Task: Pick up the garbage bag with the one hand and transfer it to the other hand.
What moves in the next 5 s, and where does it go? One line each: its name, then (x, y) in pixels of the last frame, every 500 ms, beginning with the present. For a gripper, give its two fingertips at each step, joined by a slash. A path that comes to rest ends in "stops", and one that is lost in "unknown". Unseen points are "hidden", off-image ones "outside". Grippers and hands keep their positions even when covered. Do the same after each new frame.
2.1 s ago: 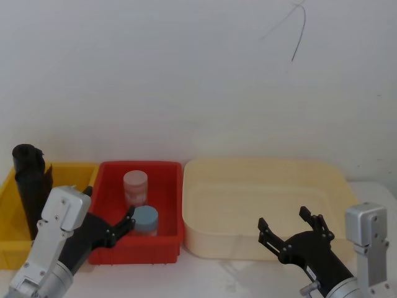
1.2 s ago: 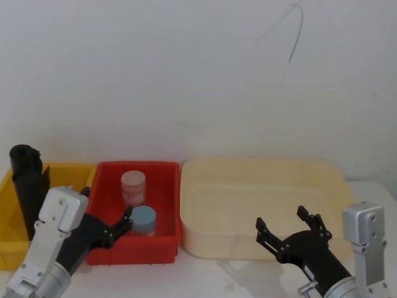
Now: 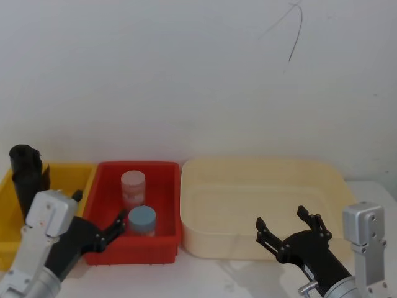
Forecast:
black garbage bag roll: (37, 208) (37, 208) (37, 208) (37, 208) (37, 208) (37, 208) (37, 208) (37, 208) (41, 200) (45, 189) (49, 159)
robot's left gripper: (88, 190)/(128, 210) (47, 202)/(91, 219) (13, 210)/(58, 224) (11, 200)/(55, 214) (2, 188)/(45, 203) (9, 182)/(50, 197) (20, 181)/(59, 193) (28, 182)/(56, 190) (33, 184)/(52, 189) (38, 175)/(55, 181) (42, 132)/(60, 139)
robot's right gripper: (261, 219)/(300, 207) (261, 219)/(300, 207) (261, 219)/(300, 207) (261, 219)/(300, 207) (261, 219)/(300, 207) (261, 219)/(300, 207) (261, 219)/(300, 207) (261, 219)/(300, 207) (261, 219)/(300, 207) (256, 215)/(296, 202) (234, 198)/(271, 177)

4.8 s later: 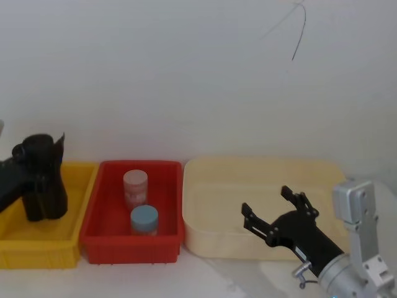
black garbage bag roll: (47, 175) (55, 142) (83, 137) (118, 147) (149, 164) (166, 180) (175, 194) (174, 196) (175, 194) (184, 182) (198, 166)
robot's left gripper: (42, 152)/(60, 158) (49, 115)/(66, 122) (81, 111)/(96, 119) (117, 120)/(130, 130) (153, 137)/(163, 150) (174, 153)/(181, 166) (184, 165)/(189, 180) (187, 170)/(191, 184) (188, 170)/(193, 188) (180, 162)/(190, 192) (151, 148)/(165, 175)
robot's right gripper: (244, 205)/(282, 188) (217, 193)/(252, 168) (192, 203)/(221, 170) (183, 214)/(207, 179) (171, 217)/(193, 182) (157, 214)/(179, 182) (146, 220)/(168, 189) (144, 219)/(159, 198) (146, 216)/(156, 201) (153, 200)/(165, 187) (169, 182)/(181, 170)

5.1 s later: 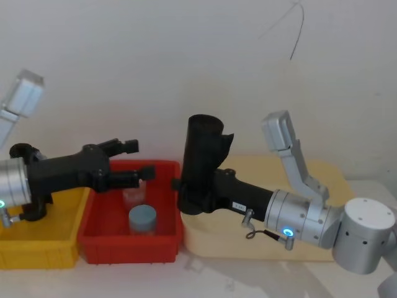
black garbage bag roll: (202, 163) (216, 152) (231, 146) (235, 177) (238, 195) stops
robot's left gripper: (144, 144)/(159, 171) (115, 132)/(133, 152) (88, 135)/(112, 150) (63, 146)/(92, 157) (54, 150)/(85, 160) (51, 152)/(82, 161) stops
robot's right gripper: (173, 179)/(185, 168) (189, 166)/(202, 156) (207, 158)/(221, 151) (221, 153)/(246, 142) (225, 139)/(258, 121) (210, 138)/(242, 115) (176, 162)/(205, 137) (128, 198)/(153, 169) (90, 222)/(114, 193) (87, 213)/(112, 187) (100, 222)/(123, 194)

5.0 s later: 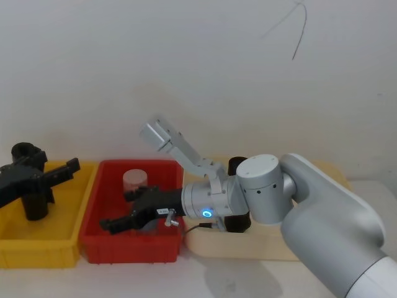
black garbage bag roll: (238, 195) (238, 195) (238, 195) (238, 195) (238, 195) (238, 195) (238, 195) (241, 196) (249, 198) (259, 202) (270, 206)
blue-lidded toothpick jar: (145, 227) (145, 227) (145, 227) (145, 227) (145, 225) (146, 223) (146, 208) (166, 173) (207, 171) (213, 179) (219, 186)
robot's right gripper: (100, 222)/(123, 194) (115, 215)/(137, 189) (125, 219)/(147, 193) (125, 220)/(146, 196) (131, 224)/(151, 201) (137, 223)/(151, 207) (136, 204)/(150, 189) (155, 167)/(170, 154) (193, 169)/(208, 157) (209, 165)/(225, 153) (209, 165)/(234, 146)

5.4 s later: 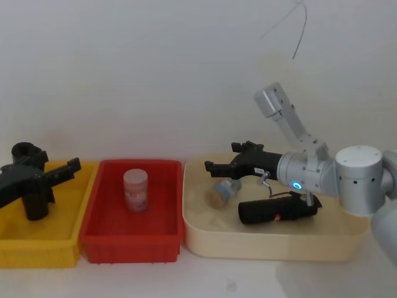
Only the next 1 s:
robot's right gripper: (206, 163)/(231, 145) (193, 169)/(222, 151) (184, 175)/(216, 159)

